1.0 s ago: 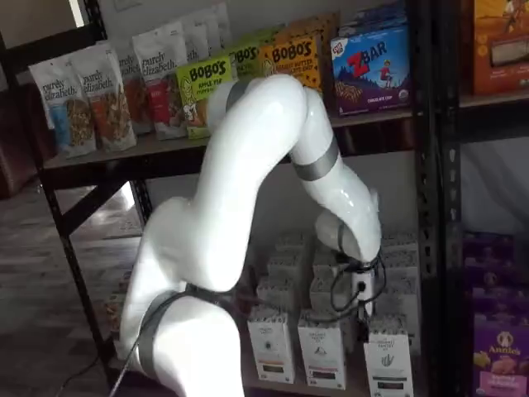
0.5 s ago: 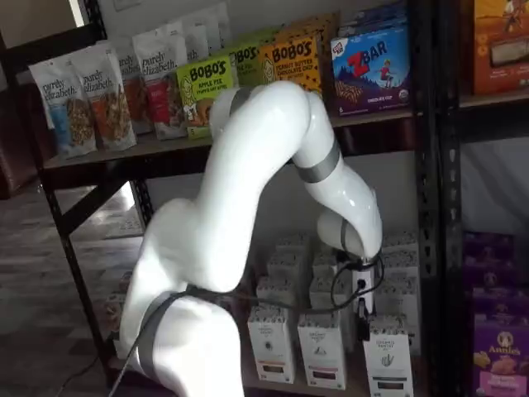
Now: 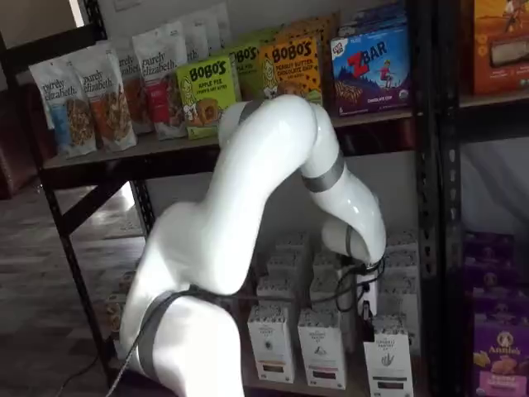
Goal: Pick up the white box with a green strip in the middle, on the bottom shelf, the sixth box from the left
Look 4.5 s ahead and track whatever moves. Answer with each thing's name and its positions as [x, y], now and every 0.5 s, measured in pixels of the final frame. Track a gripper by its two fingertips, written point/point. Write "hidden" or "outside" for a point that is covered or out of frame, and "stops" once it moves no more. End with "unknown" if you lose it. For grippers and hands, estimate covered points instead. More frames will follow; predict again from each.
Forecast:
white box with green strip: [388, 359] [388, 359] [388, 359] [388, 359] [388, 359] [388, 359] [386, 360] [379, 362] [362, 359] [347, 353]
gripper: [368, 338]/[369, 310] [373, 339]/[374, 312] [374, 346]/[375, 319] [376, 348]/[377, 322] [376, 346]/[377, 324] [375, 344]/[375, 328] [374, 345]/[374, 328] [366, 349]/[367, 331] [348, 347]/[350, 328] [329, 338]/[331, 319]

